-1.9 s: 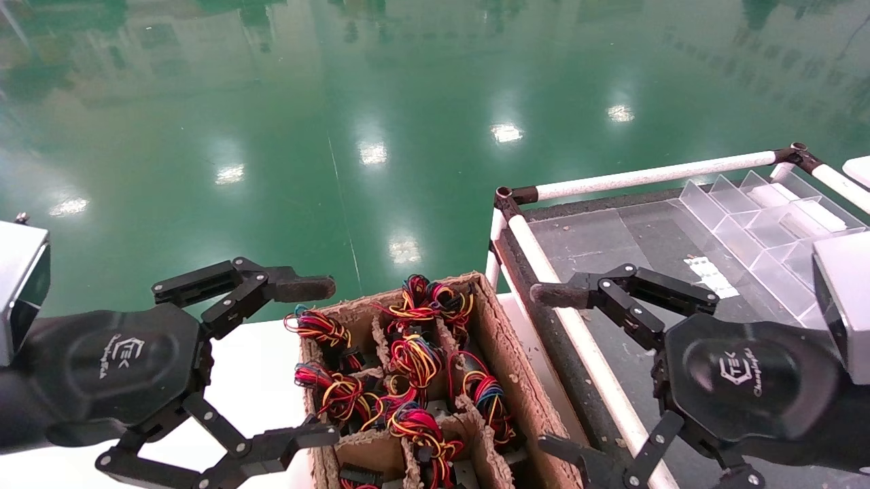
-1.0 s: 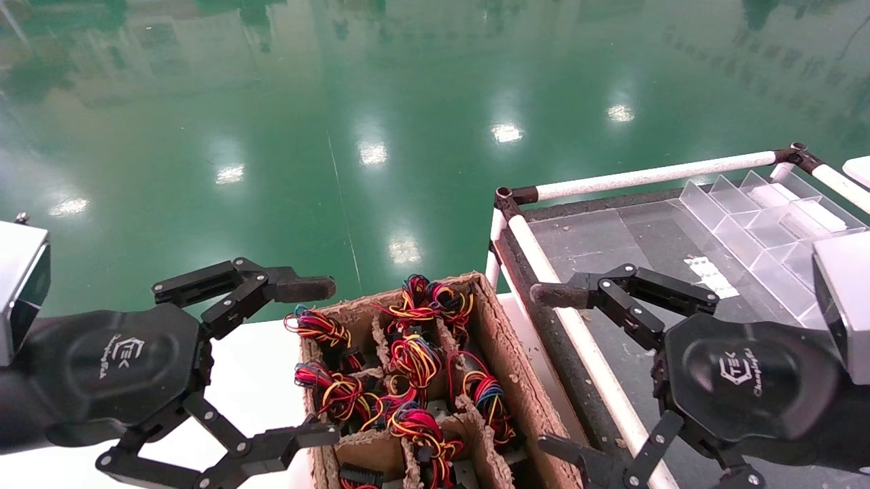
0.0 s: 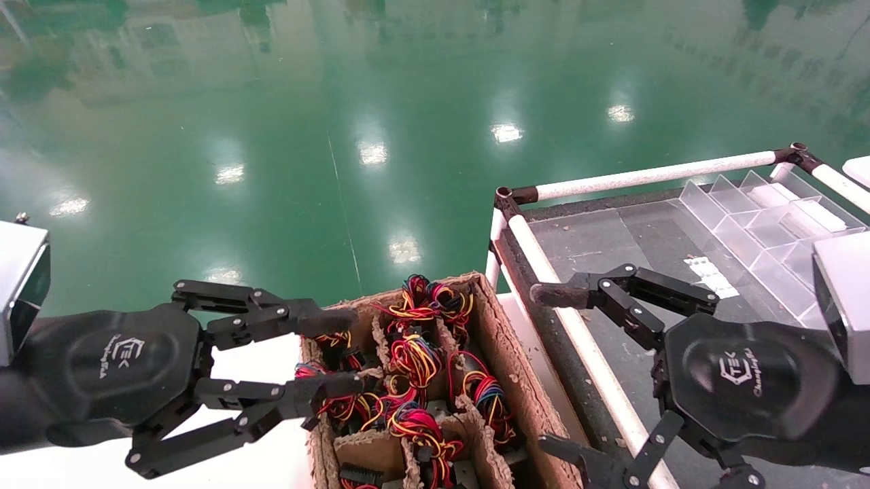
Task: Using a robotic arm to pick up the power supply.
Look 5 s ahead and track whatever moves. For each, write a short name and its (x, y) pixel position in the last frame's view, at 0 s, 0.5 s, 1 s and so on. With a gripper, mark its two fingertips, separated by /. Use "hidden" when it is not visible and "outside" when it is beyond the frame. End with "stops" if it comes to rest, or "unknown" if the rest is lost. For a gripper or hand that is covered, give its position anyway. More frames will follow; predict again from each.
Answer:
robot's left gripper: (353, 395)/(353, 314) (361, 364)/(361, 340) (361, 355)/(361, 348) (361, 365)/(360, 339) (353, 394)/(354, 315) (337, 427)/(340, 293) (330, 437)/(334, 287) stops
robot's right gripper: (524, 445)/(532, 322) (524, 445)/(532, 322) (533, 431)/(543, 319) (550, 428)/(561, 342) (542, 450)/(547, 372) (525, 448)/(524, 372) (517, 435)/(512, 359) (515, 435)/(510, 361) (516, 444)/(505, 373) (508, 440)/(495, 372) (503, 437)/(491, 379)

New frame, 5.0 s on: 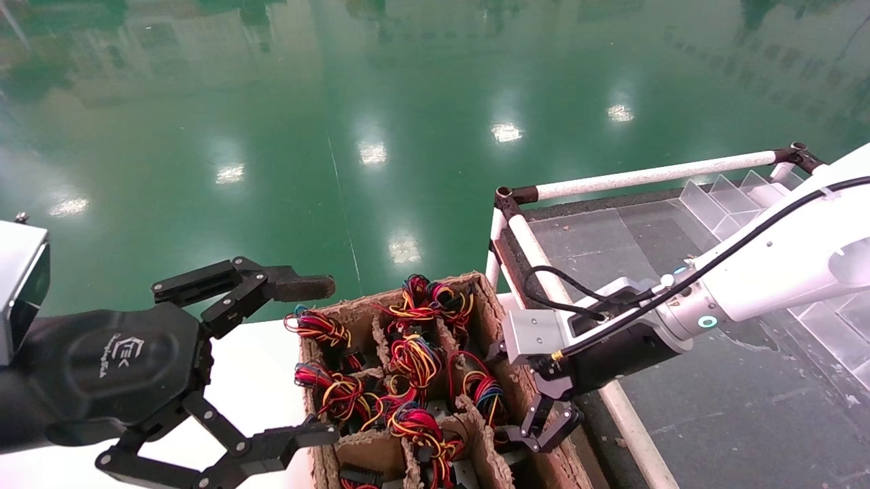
grey power supply with coloured cables: (491, 422) (491, 422) (492, 424) (491, 421) (489, 396) (497, 352) (544, 297) (591, 243) (624, 208) (639, 201) (653, 194)
robot's right gripper: (503, 437)/(491, 379) (498, 424)/(492, 390) (493, 406)/(491, 395) (484, 389)/(483, 386) (472, 345)/(471, 342) (478, 277)/(478, 273) (513, 190)/(513, 187) (584, 127)/(585, 123) (653, 123)/(654, 119) (687, 102)/(689, 100) (688, 101)/(690, 99)

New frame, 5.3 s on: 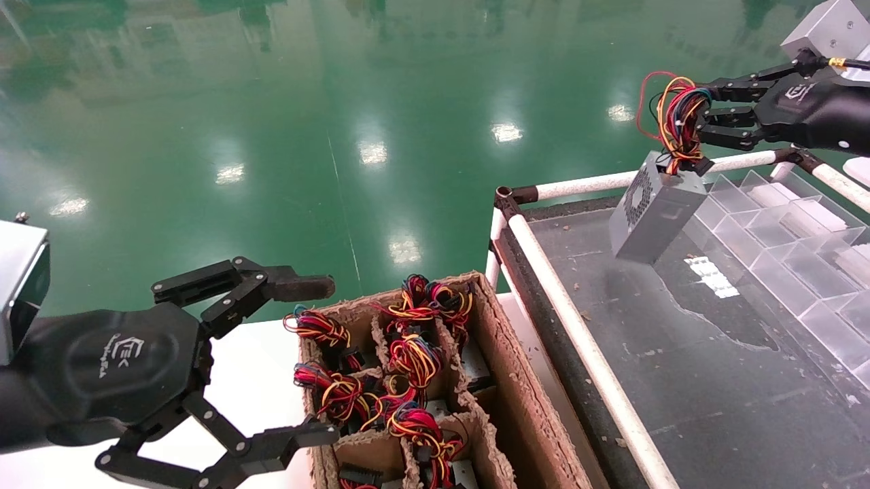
grey power supply with coloured cables: (662, 190) (651, 189) (631, 180) (595, 178) (553, 190) (551, 179) (561, 185) (571, 192) (557, 187) stops
robot's right gripper: (688, 101)/(691, 99) (681, 107)/(683, 105) (650, 101)/(653, 98) (602, 99)/(603, 97) (556, 110)/(558, 108) (545, 99)/(546, 96) (566, 98)/(568, 96) (577, 112)/(579, 110) (561, 112)/(562, 110) (557, 116)/(559, 114) (562, 115)/(565, 111)

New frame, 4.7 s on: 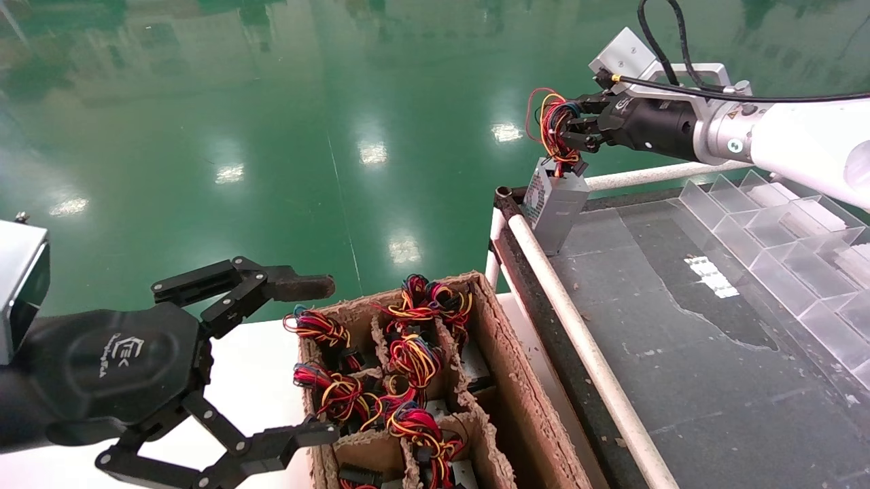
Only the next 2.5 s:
robot's right gripper: (561, 116)/(563, 114) (559, 116)/(565, 108) (551, 128)/(570, 105) (559, 141)/(590, 103) (577, 52)/(623, 5) (564, 58)/(610, 11)

